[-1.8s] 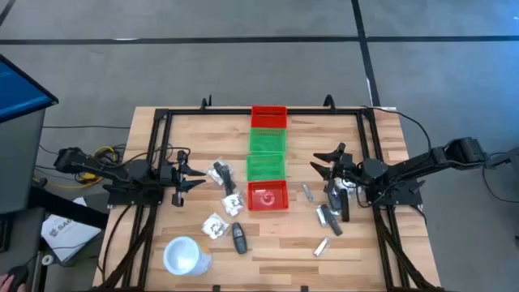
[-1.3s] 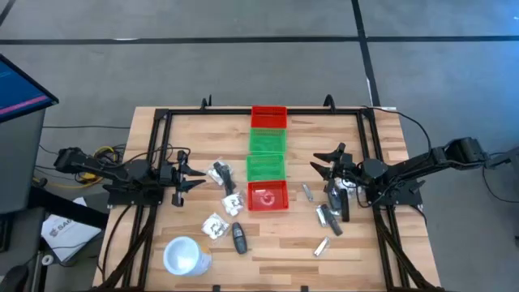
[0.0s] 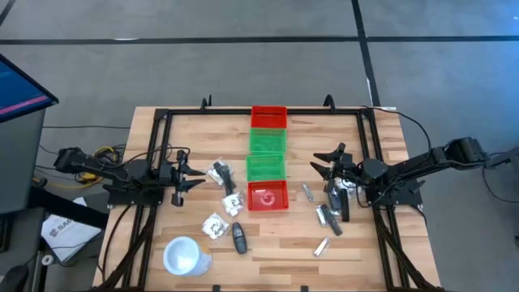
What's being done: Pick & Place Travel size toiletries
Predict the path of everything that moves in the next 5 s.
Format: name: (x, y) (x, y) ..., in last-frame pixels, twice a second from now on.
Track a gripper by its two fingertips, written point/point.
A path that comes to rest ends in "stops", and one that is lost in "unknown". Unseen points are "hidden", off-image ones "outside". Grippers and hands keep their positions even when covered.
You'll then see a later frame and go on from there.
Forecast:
robot's left gripper: (206, 175)/(206, 180) (206, 175)/(206, 180) (212, 180)/(212, 184) stops
robot's right gripper: (310, 162)/(312, 155) (309, 161)/(311, 154) (305, 161)/(307, 154) (301, 167)/(305, 161) (307, 179)/(310, 175) (302, 193)/(306, 189) (302, 195)/(308, 189) (305, 196)/(311, 189) (305, 200)/(312, 194) stops

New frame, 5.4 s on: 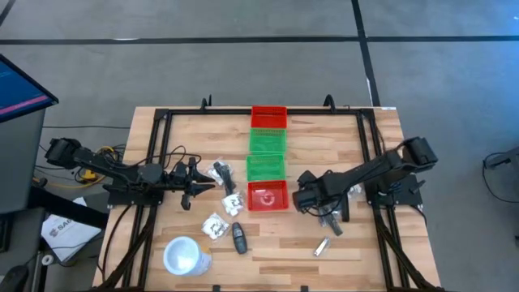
small silver toiletry tube: hidden (295, 169) (284, 150) (285, 127) (271, 117) (263, 115) (264, 114) hidden hidden hidden (263, 122)
robot's left gripper: (216, 181)/(215, 185) (216, 181)/(215, 185) (215, 181)/(215, 185) (215, 180)/(215, 184) (215, 179)/(215, 184) (215, 179)/(215, 184) (215, 180)/(215, 184) (215, 179)/(215, 184) (215, 180)/(215, 184) (218, 168)/(219, 171) (215, 159)/(219, 165)
robot's right gripper: (309, 191)/(311, 189) (298, 174)/(300, 173) (287, 154)/(288, 153) (286, 132)/(288, 131) (272, 122)/(274, 121) (267, 120)/(268, 118) (267, 118)/(269, 116) (266, 119)/(269, 115) (259, 122)/(265, 115) (251, 141)/(255, 133) (248, 159)/(250, 152)

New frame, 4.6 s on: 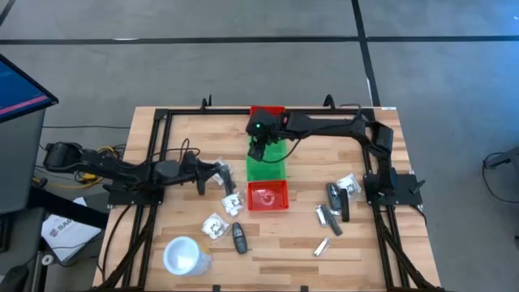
dark gray comb: (223, 174) (223, 174) (223, 174) (224, 174) (224, 174) (224, 174) (225, 174) (224, 170) (222, 159) (224, 147) (243, 136)
dark toiletry in clear wrapper: (227, 182) (227, 182) (227, 182) (227, 182) (229, 182) (230, 182) (232, 182) (238, 184) stops
robot's left gripper: (218, 166)/(219, 170) (214, 159)/(219, 164) (214, 161)/(219, 166) (215, 163)/(219, 168) (217, 166)/(217, 166) (218, 167)/(218, 167) (218, 165)/(218, 165) (215, 158)/(215, 158) (218, 148)/(218, 148) (225, 140)/(225, 140) (246, 127)/(246, 127)
robot's right gripper: (250, 145)/(254, 137) (247, 163)/(249, 155) (245, 173)/(246, 166) (244, 173)/(245, 167) (244, 173)/(245, 167) (244, 173)/(245, 167) (244, 173)/(245, 167) (244, 173)/(245, 167) (243, 176)/(244, 170) (244, 179)/(245, 173) (247, 194)/(247, 187)

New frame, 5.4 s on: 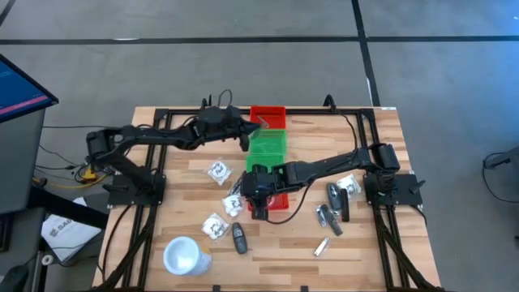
robot's left gripper: (261, 126)/(261, 126) (269, 126)/(269, 126) (268, 125)/(269, 126) (263, 129)/(266, 134) (237, 147)/(239, 152) (220, 157)/(223, 162) (215, 159)/(218, 164) (215, 164)/(218, 168) (215, 168)/(216, 168) (217, 165)/(217, 165) (220, 167)/(220, 167)
robot's right gripper: (247, 200)/(247, 194) (247, 200)/(247, 194) (246, 200)/(247, 193) (245, 200)/(246, 193) (247, 200)/(247, 194) (251, 203)/(251, 196) (258, 201)/(259, 195) (260, 202)/(262, 195) (260, 202)/(261, 196) (258, 197)/(260, 190) (244, 182)/(246, 175)

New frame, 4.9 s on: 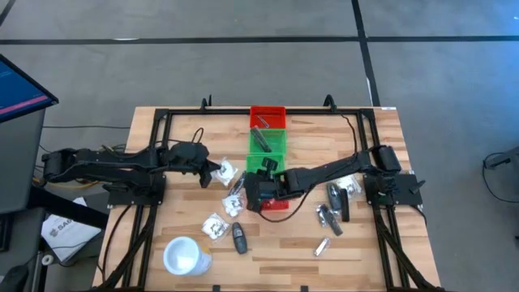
robot's right gripper: (248, 183)/(251, 177) (235, 177)/(237, 171) (234, 173)/(236, 167) (232, 173)/(234, 167) (232, 170)/(234, 165) (228, 168)/(229, 162) (228, 167)/(230, 161) (227, 166)/(228, 160) (227, 165)/(227, 165) stops

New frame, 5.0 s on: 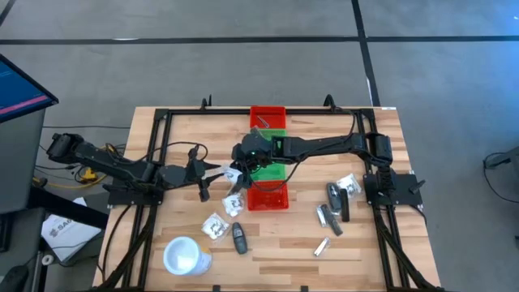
white plastic packet: (232, 174) (244, 167) (261, 163) (270, 159) (273, 161) stops
robot's left gripper: (221, 166)/(223, 173) (221, 166)/(223, 174) (221, 166)/(224, 174) (221, 166)/(224, 174) (221, 166)/(224, 173) (221, 166)/(224, 173) (222, 166)/(225, 174) (227, 176)/(229, 183) (228, 195)/(230, 202) (224, 200)/(224, 208) (223, 197)/(224, 205)
robot's right gripper: (231, 166)/(231, 166) (246, 159)/(246, 159) (267, 155)/(267, 155) (274, 157)/(274, 157) (278, 158)/(278, 158) (281, 157)/(281, 157) (275, 161)/(279, 157) (273, 163)/(281, 153) (275, 169)/(283, 157) (277, 173)/(284, 161) (277, 173)/(285, 162)

